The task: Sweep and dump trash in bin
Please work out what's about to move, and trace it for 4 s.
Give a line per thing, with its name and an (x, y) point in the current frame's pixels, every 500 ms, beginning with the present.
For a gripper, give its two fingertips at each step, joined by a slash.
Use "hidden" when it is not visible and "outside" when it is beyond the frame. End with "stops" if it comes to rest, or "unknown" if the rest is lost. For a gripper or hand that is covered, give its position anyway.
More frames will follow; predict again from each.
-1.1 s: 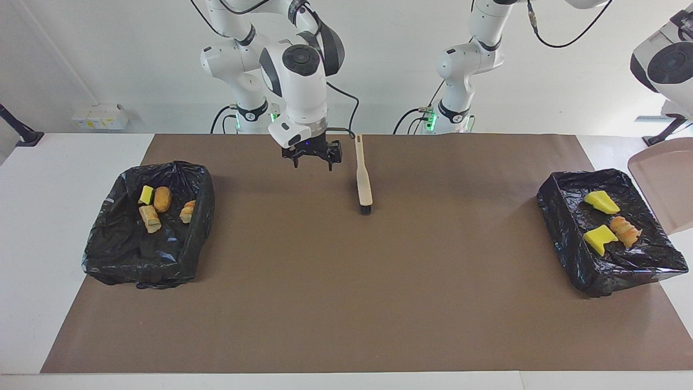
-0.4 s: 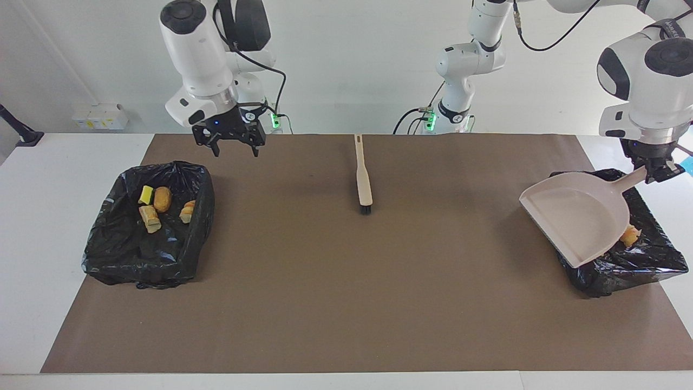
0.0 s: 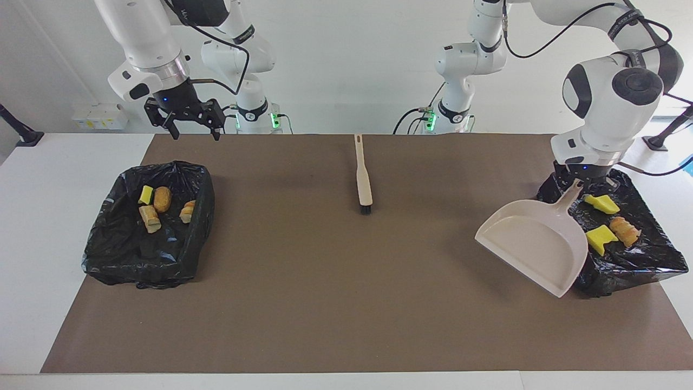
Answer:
beige dustpan: (537, 241) (485, 266) (423, 281) (382, 286) (374, 289) stops
robot's left gripper: (557, 193)/(569, 199) (479, 219)/(490, 222) (406, 228)/(417, 230) (367, 239)/(377, 239) (365, 236)/(391, 236) (415, 231)/(448, 231) (502, 204)/(538, 207) (548, 168)/(585, 171) (538, 159)/(575, 163)
robot's right gripper: (175, 138)/(212, 139) (176, 136)/(214, 137) (169, 132)/(208, 134) (157, 132)/(195, 134) stops

